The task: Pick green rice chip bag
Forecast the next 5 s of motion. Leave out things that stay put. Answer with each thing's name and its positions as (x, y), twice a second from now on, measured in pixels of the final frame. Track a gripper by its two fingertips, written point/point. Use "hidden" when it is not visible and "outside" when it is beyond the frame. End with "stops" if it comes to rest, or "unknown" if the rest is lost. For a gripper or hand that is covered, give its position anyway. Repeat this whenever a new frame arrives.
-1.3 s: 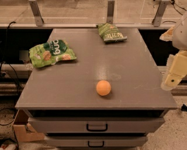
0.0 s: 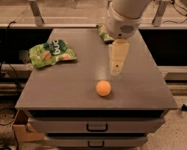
green rice chip bag: (51, 53) (51, 53) (51, 53) (51, 53) (51, 53) (51, 53) (52, 53) (52, 54) (52, 54) (55, 53) (57, 50)
robot gripper: (115, 74)/(108, 48) (104, 73)/(98, 48) (98, 72)/(93, 48) (87, 64)/(82, 43) (75, 58)/(68, 41) (70, 58)/(61, 43) (67, 58)/(59, 45) (64, 58)/(58, 46) (62, 57)/(59, 50) (62, 50)/(60, 46) (63, 45)/(61, 42)

